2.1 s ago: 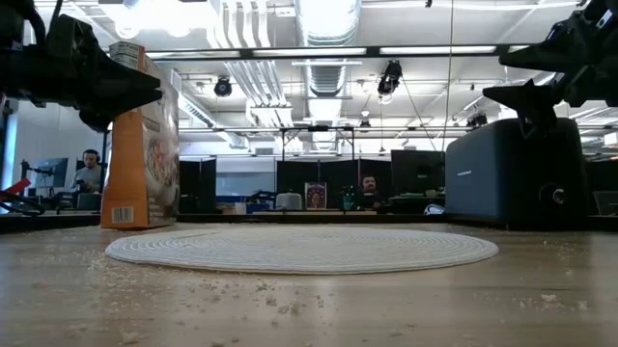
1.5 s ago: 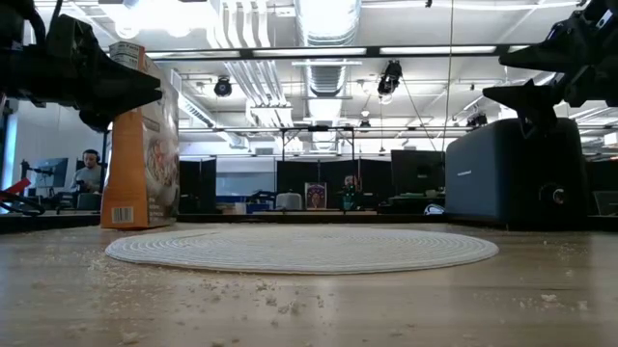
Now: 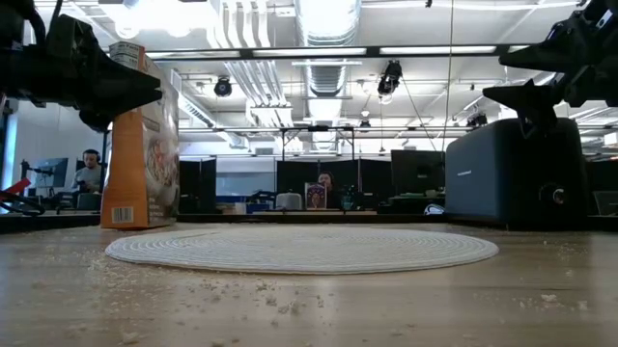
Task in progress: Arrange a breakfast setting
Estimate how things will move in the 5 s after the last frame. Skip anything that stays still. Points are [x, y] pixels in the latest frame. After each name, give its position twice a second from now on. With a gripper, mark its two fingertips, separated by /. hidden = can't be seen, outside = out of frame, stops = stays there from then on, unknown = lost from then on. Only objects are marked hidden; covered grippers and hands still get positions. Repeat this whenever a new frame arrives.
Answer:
robot's left gripper: [161, 97]/[160, 88] [161, 98]/[161, 89] [158, 90]/[161, 75] [159, 74]/[159, 50] [147, 90]/[158, 70] [127, 83]/[142, 68] [97, 97]/[115, 86] [90, 102]/[108, 92] [97, 109]/[130, 107] [112, 122]/[146, 120] [114, 120]/[148, 118]

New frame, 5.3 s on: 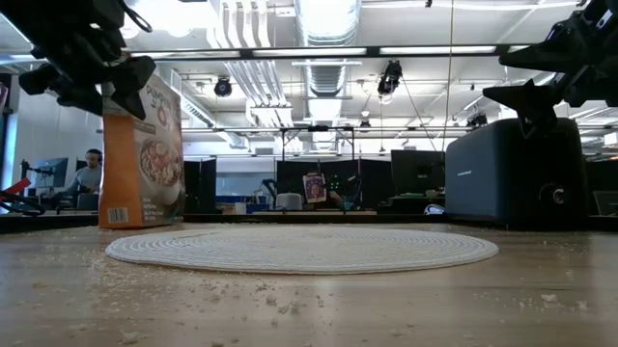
orange cereal box: [141, 145] [146, 145] [131, 144] [125, 145] [120, 145] [117, 145] [115, 145] [114, 145] stops
robot's left gripper: [118, 119]/[143, 118] [129, 115]/[130, 115] [114, 114]/[114, 114] [112, 122]/[113, 122] [106, 107]/[117, 107] [95, 118]/[107, 119] [98, 109]/[110, 111] [91, 113]/[110, 114] [91, 91]/[126, 86] [90, 51]/[113, 31] [77, 58]/[96, 31]

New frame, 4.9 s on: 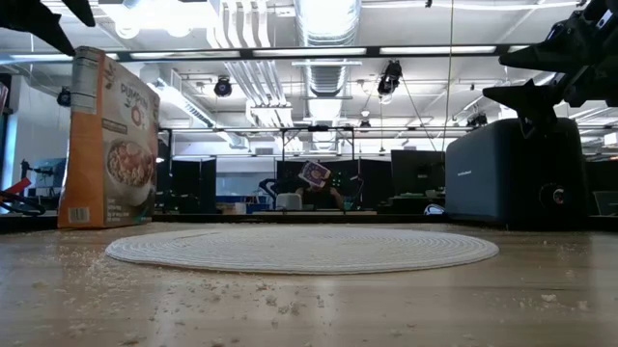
translucent pink tumbler: hidden hidden hidden hidden hidden hidden hidden [2, 147] [76, 140] [159, 134] [240, 138]
robot's left gripper: [75, 57]/[93, 32] [92, 56]/[107, 24] [4, 40]/[22, 3] outside outside outside outside outside [81, 91]/[81, 91] [162, 92]/[162, 92] [233, 100]/[233, 100]

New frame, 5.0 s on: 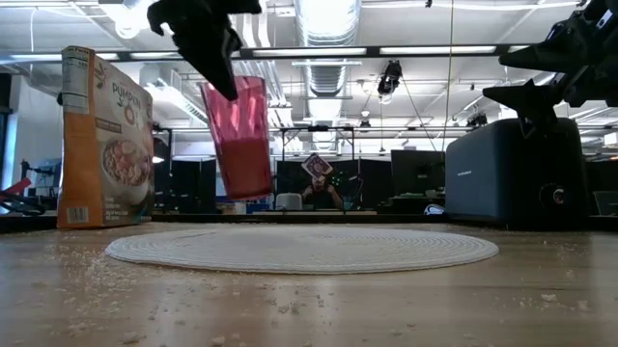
translucent pink tumbler: [240, 138] [249, 162] [248, 173] stops
pale pink bowl: hidden hidden hidden hidden hidden hidden hidden hidden hidden [4, 187] [13, 154]
robot's left gripper: [233, 100]/[233, 100] [243, 125]/[243, 125] [244, 140]/[244, 140] [246, 133]/[245, 133] [246, 100]/[244, 97] [164, 36]/[158, 21] outside outside outside outside outside

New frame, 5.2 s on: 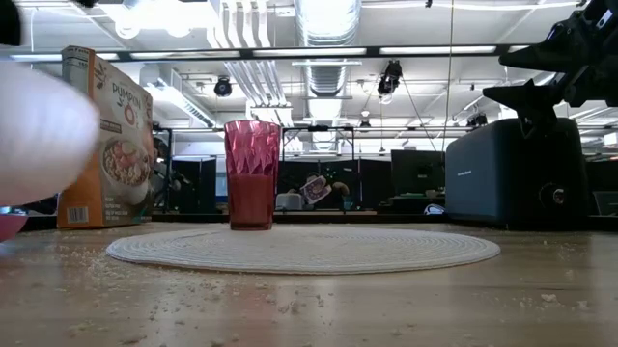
pale pink bowl: [19, 132] [137, 139] [255, 145] [357, 155] [392, 181] [397, 200] stops
magenta plate: [2, 227] [2, 227] [2, 227] [2, 227] [2, 227] [2, 227] [2, 227] [2, 227] [2, 227] [6, 228] [15, 230]
robot's left gripper: outside [184, 94]/[184, 94] [285, 114]/[285, 114] [317, 141]/[317, 141] [335, 166]/[335, 166] [345, 175]/[336, 175] [274, 126]/[261, 120] [111, 125]/[107, 117] outside outside outside

